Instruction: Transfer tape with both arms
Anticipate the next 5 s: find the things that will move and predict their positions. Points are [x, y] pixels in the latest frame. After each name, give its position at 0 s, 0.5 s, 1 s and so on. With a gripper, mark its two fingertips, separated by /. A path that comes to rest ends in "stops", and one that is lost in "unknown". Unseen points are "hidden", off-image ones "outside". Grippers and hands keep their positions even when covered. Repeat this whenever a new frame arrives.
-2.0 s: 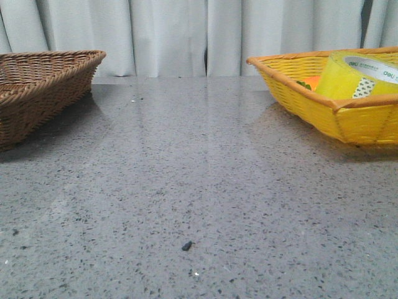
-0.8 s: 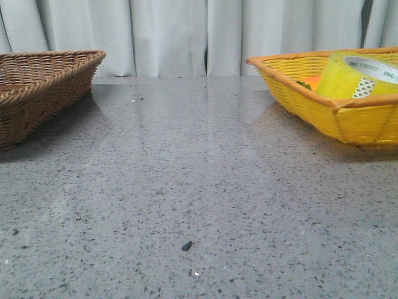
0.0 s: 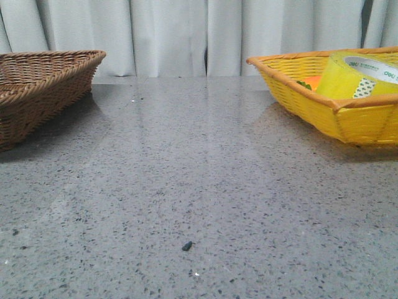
yellow tape roll: [361, 84] [361, 84] [361, 85] [358, 90] [356, 93] [357, 88] [357, 80] [357, 72] [319, 76] [255, 90] [191, 103]
orange toy carrot: [326, 85] [326, 85] [324, 83] [319, 79] [317, 77] [319, 78] [322, 80] [326, 81] stops
right gripper: outside outside outside outside outside outside outside [318, 55]/[338, 53] [280, 57]/[306, 55] [217, 61]/[253, 59] [154, 65]/[200, 63]

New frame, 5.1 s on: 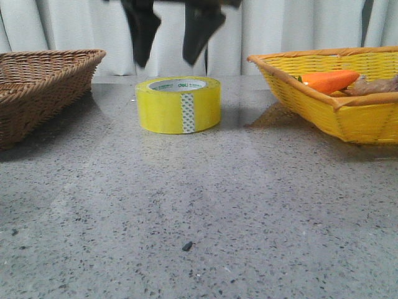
yellow tape roll: [178, 105] [178, 105] [178, 105] [178, 105] [178, 105] [183, 98] [190, 87] hidden [3, 28] [3, 86] [3, 88]
left gripper: outside outside outside outside [135, 71]/[167, 67] [147, 90]/[171, 86] [155, 78]/[172, 75] outside outside outside outside

